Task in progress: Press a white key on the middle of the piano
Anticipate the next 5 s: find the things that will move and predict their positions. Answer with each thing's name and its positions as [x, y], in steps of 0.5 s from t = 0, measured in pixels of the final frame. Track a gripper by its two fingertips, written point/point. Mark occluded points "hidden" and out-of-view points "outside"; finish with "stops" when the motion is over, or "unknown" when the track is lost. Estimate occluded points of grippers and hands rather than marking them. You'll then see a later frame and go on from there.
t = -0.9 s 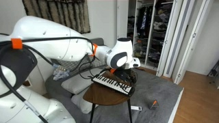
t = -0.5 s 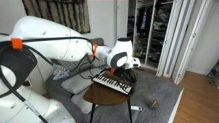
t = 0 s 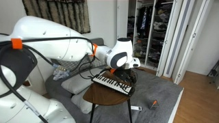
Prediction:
gripper: [131, 85]/[123, 79] [131, 85]/[123, 79] [127, 85]/[118, 80] [120, 87]/[115, 84] [115, 86]/[114, 86] [113, 85]/[113, 85] [112, 85]/[112, 85] stops

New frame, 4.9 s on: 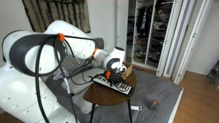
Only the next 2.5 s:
gripper: [111, 86]/[111, 86] [111, 85]/[111, 85] [111, 85]/[111, 85] [113, 82]/[112, 82] [117, 80]/[111, 78] [120, 77]/[111, 75]

